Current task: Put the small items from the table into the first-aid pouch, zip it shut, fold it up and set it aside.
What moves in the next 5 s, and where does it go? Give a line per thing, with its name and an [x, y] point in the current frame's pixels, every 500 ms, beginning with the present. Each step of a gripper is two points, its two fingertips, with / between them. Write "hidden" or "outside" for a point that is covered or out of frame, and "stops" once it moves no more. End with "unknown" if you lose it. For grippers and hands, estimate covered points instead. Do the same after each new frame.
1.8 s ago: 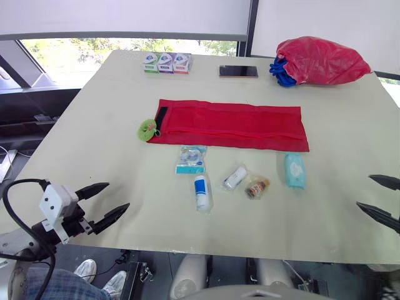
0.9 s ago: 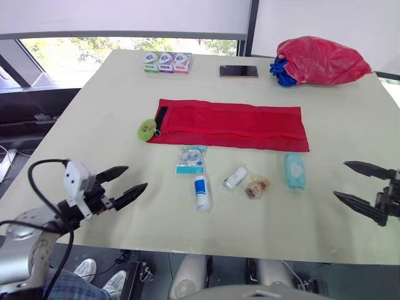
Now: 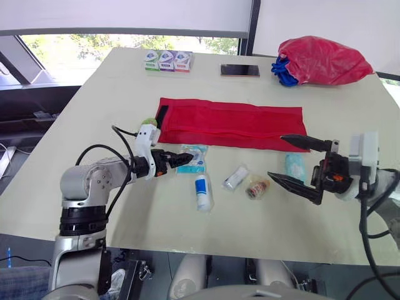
red first-aid pouch: [228, 125] [228, 125] [228, 125] [228, 125] [228, 125] [227, 125] [224, 124] [225, 123] [227, 123] [234, 124] [260, 130]
clear and blue plastic packet: [192, 159] [208, 144] [223, 129] [236, 118] [236, 120] [239, 125] [251, 133] [253, 134] [253, 133] [254, 136] [250, 151]
left gripper: [194, 156]/[191, 159] [208, 144]/[206, 146] [223, 132]/[221, 134] [235, 122]/[233, 125] [235, 123]/[233, 126] [223, 126]/[224, 130] [163, 122]/[176, 136] [160, 124]/[171, 134] [173, 126]/[176, 131] [181, 128]/[183, 132] [209, 134]/[209, 137]
right gripper: [280, 137]/[267, 172] [259, 133]/[250, 157] [239, 129]/[234, 141] [225, 124]/[224, 126] [235, 117]/[236, 120] [240, 123]/[241, 126] [251, 131]/[253, 135] [254, 132]/[255, 135] [254, 131]/[255, 134] [255, 135]/[257, 138] [251, 149]/[251, 152]

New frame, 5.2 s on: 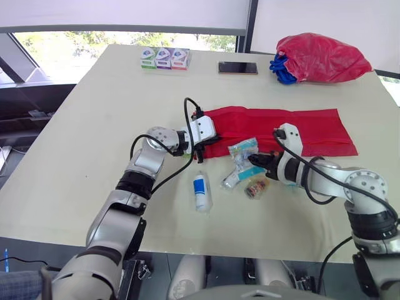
clear and blue plastic packet: [247, 159] [232, 159] [229, 159] [231, 151] [231, 145] [227, 143] [227, 143] [226, 141] [225, 138] [225, 133] [224, 133]
left gripper: [221, 137]/[221, 139] [225, 139]/[225, 142] [223, 146]/[223, 148] [225, 145]/[225, 148] [227, 145]/[227, 148] [225, 145]/[225, 148] [224, 145]/[224, 148] [224, 145]/[224, 149] [226, 146]/[226, 149] [229, 148]/[229, 150] [229, 149]/[229, 151]
right gripper: [248, 156]/[248, 159] [234, 157]/[234, 160] [230, 157]/[230, 160] [230, 151]/[229, 153] [229, 145]/[228, 148] [226, 146]/[226, 149] [234, 153]/[234, 156] [233, 152]/[233, 155] [226, 145]/[225, 148] [226, 139]/[224, 141] [226, 139]/[225, 141]

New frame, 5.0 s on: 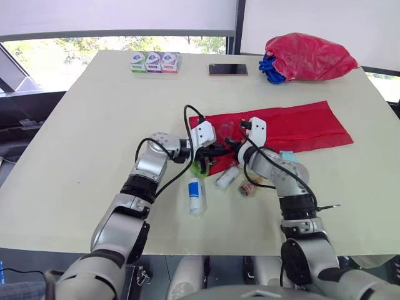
red first-aid pouch: [269, 134] [261, 134] [241, 135] [226, 135] [227, 135] [231, 136] [229, 136] [222, 136] [216, 136] [212, 136] [211, 136]
clear and blue plastic packet: [224, 133] [212, 132] [192, 129] [177, 129] [174, 130] hidden [177, 128] [172, 128] [166, 129] [163, 129] [161, 129]
left gripper: [229, 149]/[229, 151] [213, 145]/[213, 148] [189, 140]/[189, 143] [166, 133]/[172, 143] [178, 125]/[189, 146] [214, 127]/[221, 146] [215, 130]/[222, 142] [211, 135]/[215, 143] [207, 139]/[208, 143] [204, 142]/[205, 145] [203, 144]/[203, 146]
right gripper: [226, 139]/[225, 141] [263, 147]/[262, 149] [309, 145]/[302, 156] [329, 143]/[312, 168] [325, 139]/[306, 166] [315, 137]/[296, 166] [304, 139]/[287, 170] [285, 143]/[275, 179] [267, 148]/[263, 188] [227, 162]/[233, 198] [193, 178]/[207, 207]

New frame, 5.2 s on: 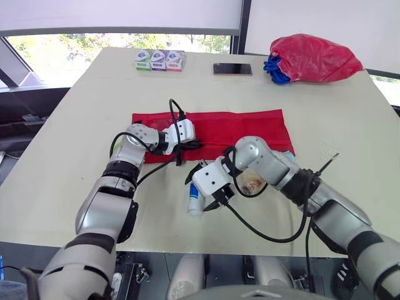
red first-aid pouch: [211, 136] [210, 136] [214, 136] [215, 136] [217, 136] [219, 137] [225, 137] [232, 138] [243, 141] stops
clear and blue plastic packet: [161, 129] [161, 129] [163, 129] [165, 130] [166, 130] [168, 130] [173, 131] [178, 132] hidden hidden hidden
white roll with blue label: [197, 196] [200, 191] [238, 157] [267, 161] [297, 164] [326, 168] [298, 165] [269, 162] [247, 149] [242, 145] [242, 145]
left gripper: [202, 144]/[202, 146] [202, 144]/[202, 146] [206, 143]/[206, 146] [208, 143]/[208, 146] [210, 144]/[210, 146] [212, 144]/[212, 146] [219, 141]/[219, 143] [226, 138]/[226, 141] [239, 140]/[239, 143] stops
right gripper: [185, 184]/[202, 211] [196, 187]/[202, 195] [237, 152]/[238, 161] [269, 154]/[265, 166] [302, 156]/[291, 171] [334, 159]/[317, 176] [305, 160]/[292, 173] [276, 160]/[267, 169] [253, 148]/[248, 155] [255, 144]/[244, 154] [262, 152]/[254, 159]

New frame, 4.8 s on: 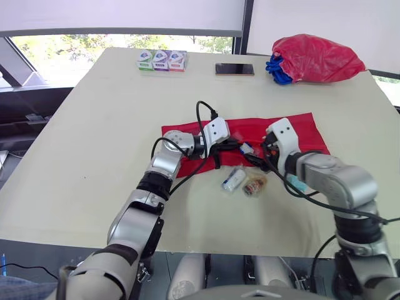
red first-aid pouch: [245, 142] [246, 142] [247, 142] [246, 142] [246, 142] [245, 142] [245, 142] [237, 141] [227, 139] stops
white roll with blue label: [242, 144] [241, 142] [239, 137] [238, 134] [239, 134] [237, 133] [235, 133] [228, 132] [219, 132] stops
left gripper: [242, 142]/[242, 145] [242, 143]/[242, 145] [244, 144]/[244, 146] [243, 144]/[243, 146] [242, 144]/[242, 147] [241, 143]/[241, 146] [241, 143]/[241, 145] [231, 142]/[231, 145] [220, 143]/[220, 146] stops
right gripper: [260, 143]/[244, 155] [255, 154]/[253, 157] [242, 147]/[239, 150] [243, 143]/[241, 146] [251, 146]/[249, 148] [249, 146]/[247, 148] [247, 146]/[245, 148] [296, 158]/[292, 175] [331, 148]/[331, 185] [276, 148]/[278, 184] [235, 154]/[243, 185]

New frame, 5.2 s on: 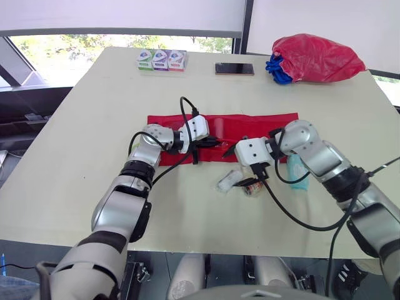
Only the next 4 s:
red first-aid pouch: [227, 139] [228, 139] [229, 139] [238, 140] [246, 142] [249, 144] [252, 144] stops
clear and blue plastic packet: [175, 133] [175, 133] [176, 133] [185, 134] [193, 137] [196, 140] [198, 141] stops
white roll with blue label: [219, 132] [219, 132] [220, 132] [231, 133] [238, 135] [240, 136] [241, 137] stops
small wrapped white gauze roll: [230, 181] [227, 180] [239, 164] [259, 157] [264, 155] [261, 149] [258, 145] [256, 140] [254, 136]
left gripper: [221, 141]/[221, 144] [222, 141]/[222, 144] [223, 142]/[223, 144] [235, 144]/[235, 147] [244, 146]/[244, 149] [247, 147]/[247, 150] [249, 148]/[249, 151] stops
right gripper: [222, 157]/[233, 186] [225, 168]/[232, 182] [242, 159]/[244, 166] [263, 152]/[260, 159] [267, 152]/[263, 158] [262, 148]/[257, 152] [258, 145]/[253, 149] [254, 146]/[251, 149] [251, 147]/[248, 150]

